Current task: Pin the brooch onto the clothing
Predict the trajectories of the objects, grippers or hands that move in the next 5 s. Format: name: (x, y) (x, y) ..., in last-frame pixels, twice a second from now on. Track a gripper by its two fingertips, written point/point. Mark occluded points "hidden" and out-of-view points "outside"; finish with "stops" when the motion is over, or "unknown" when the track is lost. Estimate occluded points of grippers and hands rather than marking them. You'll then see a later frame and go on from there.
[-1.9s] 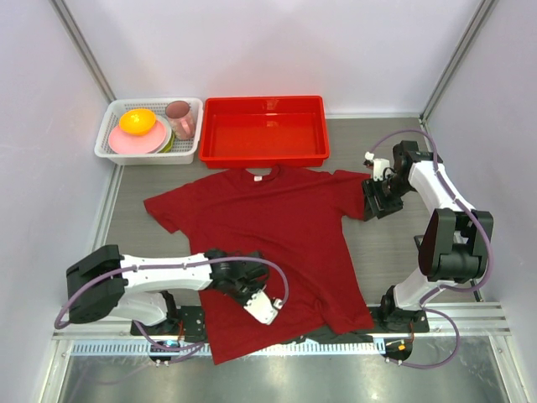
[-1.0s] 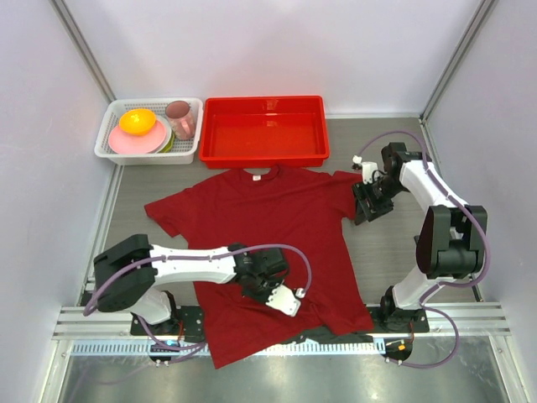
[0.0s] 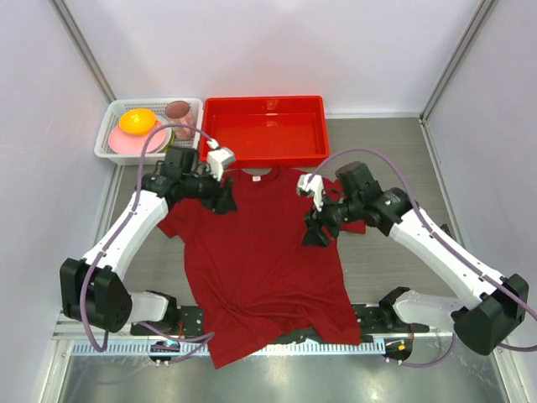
red T-shirt: (266, 251) (266, 251) (266, 251) (268, 251) (274, 250) (279, 250) stops
robot's left gripper: (230, 200)/(239, 208) (203, 209)/(215, 210) (201, 227)/(212, 227) (180, 222)/(191, 220) (163, 218)/(174, 215) (181, 215)/(183, 214) (177, 224)/(178, 224) (172, 206)/(177, 207) (185, 219)/(191, 220) (187, 224)/(190, 224) (181, 208)/(193, 211)
robot's right gripper: (303, 241)/(307, 227) (286, 289)/(285, 275) (333, 248)/(338, 238) (348, 220)/(356, 215) (368, 206)/(376, 202) (369, 204)/(378, 200) (367, 205)/(378, 199) (360, 195)/(372, 187) (346, 276)/(349, 264) (362, 280)/(364, 267) (341, 243)/(349, 221)

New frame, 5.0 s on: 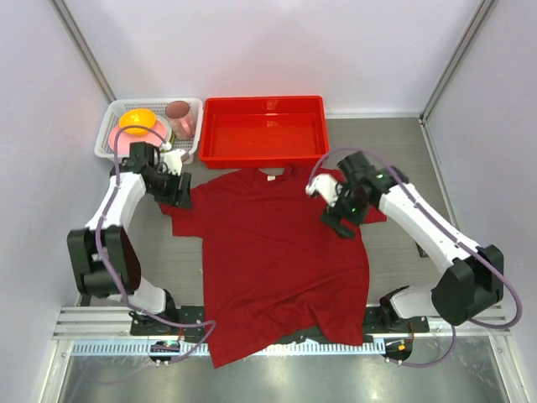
round brooch: hidden (428, 244) hidden hidden hidden hidden hidden hidden hidden (342, 186) (304, 160)
robot's left gripper: (180, 203)/(193, 206) (208, 182)/(221, 192) (222, 174)/(233, 183) (225, 177)/(236, 187) (225, 175)/(237, 185) (224, 177)/(235, 187) (222, 179)/(234, 189) (222, 178)/(234, 189) (224, 167)/(238, 179) (222, 152)/(240, 168) (263, 159)/(277, 172)
robot's right gripper: (342, 236)/(351, 214) (408, 226)/(426, 215) (422, 241)/(429, 227) (427, 251)/(430, 236) (428, 249)/(429, 233) (426, 257)/(426, 242) (427, 258)/(428, 244) (427, 254)/(427, 243) (415, 231)/(416, 220) (340, 186)/(343, 178) (298, 153)/(302, 158)

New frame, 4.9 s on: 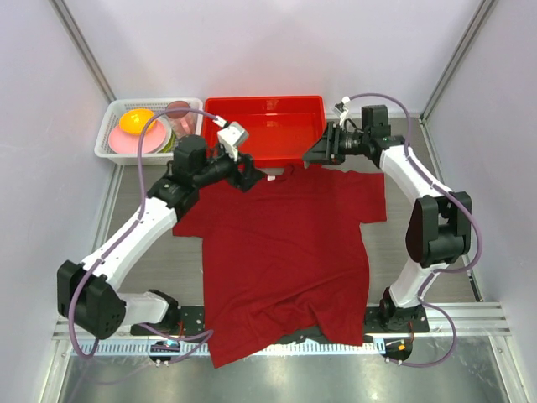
round brooch: (306, 164) (296, 146) (293, 148) hidden (273, 164) (271, 193) (273, 189) (273, 188) (281, 186) (285, 190) (283, 201)
robot's left gripper: (251, 159)/(265, 173) (276, 159)/(289, 168) (286, 154)/(297, 162) (294, 155)/(295, 155) (272, 165)/(273, 166) (270, 188)/(270, 188) (272, 183)/(272, 184) (273, 184)/(273, 184) (252, 176)/(252, 191) (249, 180)/(253, 193) (267, 190)/(270, 197)
robot's right gripper: (303, 159)/(308, 161) (296, 139)/(298, 146) (291, 143)/(293, 150) (289, 148)/(292, 155) (300, 142)/(310, 146) (289, 184)/(291, 186) (280, 188)/(281, 190) (275, 190)/(275, 191) (282, 179)/(282, 179) (292, 193)/(292, 193) (287, 201)/(287, 201)

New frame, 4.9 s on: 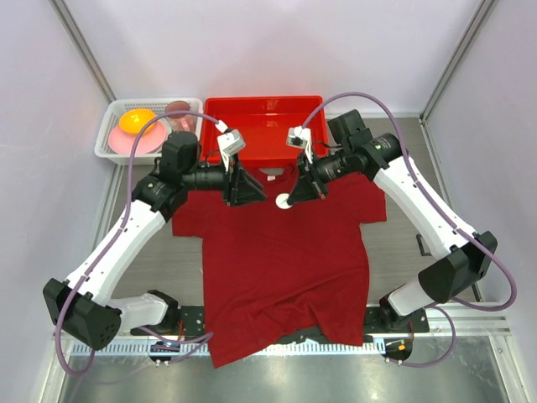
round brooch: (284, 201) (282, 202) (280, 203) (280, 195) (279, 189) (276, 183) (274, 178) (271, 177) (269, 180) (271, 183) (271, 188)
robot's left gripper: (264, 189)/(267, 196) (271, 194)/(273, 201) (276, 199)/(277, 203) (278, 200)/(278, 200) (272, 180)/(272, 180) (270, 178)/(270, 178) (270, 177)/(270, 177) (270, 178)/(270, 178) (265, 179)/(265, 179) (266, 181)/(266, 181) (267, 189)/(267, 189)
robot's right gripper: (288, 200)/(288, 200) (285, 202)/(285, 202) (283, 203)/(283, 203) (284, 204)/(285, 199) (280, 187)/(287, 178) (275, 176)/(282, 171) (272, 177)/(276, 174) (273, 178)/(277, 175) (280, 179)/(286, 169) (276, 182)/(283, 165) (275, 192)/(278, 180)

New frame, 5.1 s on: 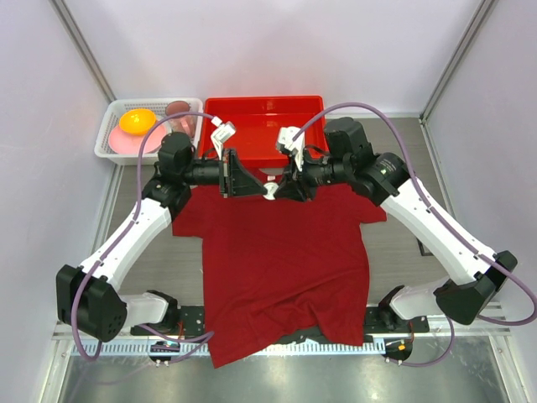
round brooch: (271, 191) (269, 187) (265, 168) (265, 153) (264, 152) (265, 153) (265, 152) (264, 155) (265, 168) (266, 181) hidden
robot's left gripper: (267, 190)/(267, 190) (264, 185)/(264, 186) (257, 177)/(259, 181) (258, 161)/(261, 163) (261, 158)/(261, 159) (262, 157)/(262, 158) (263, 154)/(264, 155) (264, 155)/(264, 155) (263, 170)/(263, 170) (264, 184)/(264, 184) (266, 187)/(266, 187)
robot's right gripper: (275, 194)/(276, 189) (274, 187)/(274, 187) (270, 170)/(270, 170) (269, 157)/(269, 157) (268, 156)/(268, 156) (268, 157)/(268, 157) (268, 157)/(268, 157) (271, 153)/(274, 152) (278, 169)/(280, 158) (270, 188)/(269, 181) (269, 191)/(268, 184)

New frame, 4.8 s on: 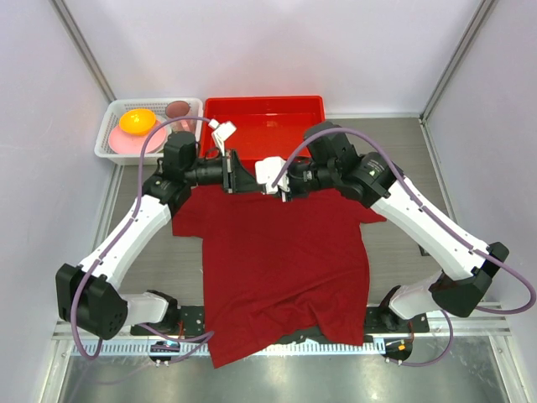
round brooch: hidden hidden hidden hidden (269, 185) (268, 182) (264, 188) (262, 195) (262, 198) (262, 199) (257, 173)
robot's left gripper: (265, 186)/(265, 186) (267, 189)/(267, 189) (267, 190)/(267, 190) (267, 191)/(267, 191) (268, 189)/(268, 189) (266, 183)/(266, 183) (263, 188)/(263, 188) (258, 201)/(258, 201) (258, 204)/(258, 204) (260, 202)/(260, 202) (237, 172)/(240, 175)
robot's right gripper: (269, 191)/(268, 184) (269, 192)/(268, 186) (268, 192)/(267, 187) (267, 188)/(267, 188) (271, 184)/(271, 184) (275, 175)/(275, 175) (271, 174)/(274, 160) (265, 194)/(267, 185) (259, 197)/(260, 193) (258, 198)/(258, 197) (258, 152)/(258, 152)

